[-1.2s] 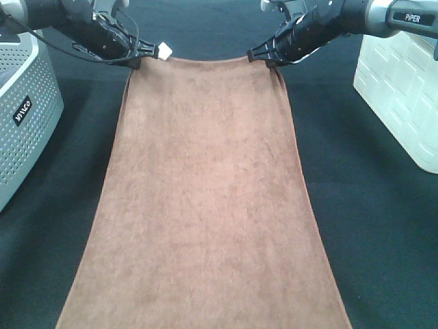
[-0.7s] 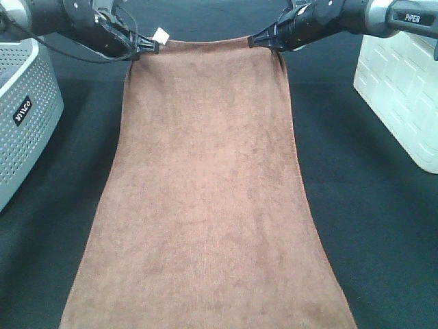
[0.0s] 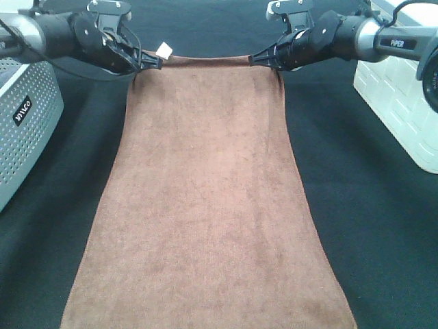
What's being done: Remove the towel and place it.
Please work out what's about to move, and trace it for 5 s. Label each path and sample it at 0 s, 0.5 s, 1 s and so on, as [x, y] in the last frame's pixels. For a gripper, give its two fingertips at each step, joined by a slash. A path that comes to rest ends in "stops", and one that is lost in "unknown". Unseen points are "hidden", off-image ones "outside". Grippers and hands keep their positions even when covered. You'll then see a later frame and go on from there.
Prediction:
brown towel: [207, 208] [207, 213] [207, 217] stops
left gripper: [142, 69]/[138, 71] [147, 80]/[143, 82] [151, 88]/[146, 90] [151, 87]/[147, 90] [154, 82]/[149, 90] [157, 70]/[152, 88] [148, 58]/[128, 66] [131, 47]/[86, 40] outside outside outside
right gripper: [272, 67]/[276, 70] [270, 79]/[274, 82] [268, 88]/[272, 91] [268, 87]/[272, 90] [267, 82]/[271, 91] [265, 70]/[268, 89] [266, 47]/[281, 58] [272, 14]/[305, 15] outside outside outside

